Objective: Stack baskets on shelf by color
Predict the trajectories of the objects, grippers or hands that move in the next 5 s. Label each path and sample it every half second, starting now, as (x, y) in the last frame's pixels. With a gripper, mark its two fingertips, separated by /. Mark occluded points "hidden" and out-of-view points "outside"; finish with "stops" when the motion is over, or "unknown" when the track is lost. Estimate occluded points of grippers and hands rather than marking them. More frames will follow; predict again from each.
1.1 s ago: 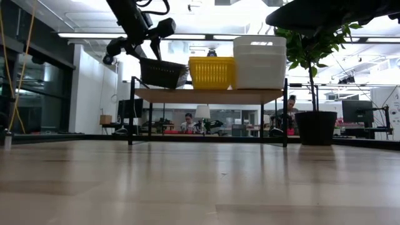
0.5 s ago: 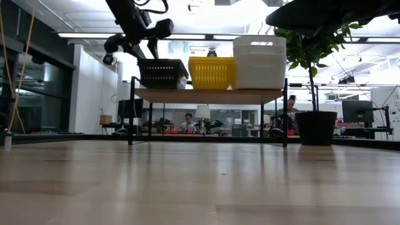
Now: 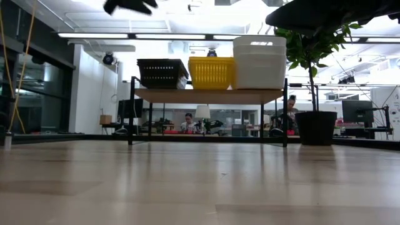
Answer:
robot's left gripper: (149, 16)/(154, 11) (115, 6)/(115, 6) (109, 36)/(109, 36) (106, 55)/(106, 55) (108, 68)/(108, 68) (108, 68)/(108, 68) (108, 68)/(108, 68) (107, 60)/(107, 60) (98, 40)/(98, 40) stops
robot's right gripper: (266, 18)/(266, 18) (266, 15)/(266, 15) (263, 25)/(263, 25) (264, 38)/(264, 38) (307, 22)/(307, 22) (328, 21)/(328, 21) (323, 41)/(323, 41) (322, 45)/(322, 45) stops

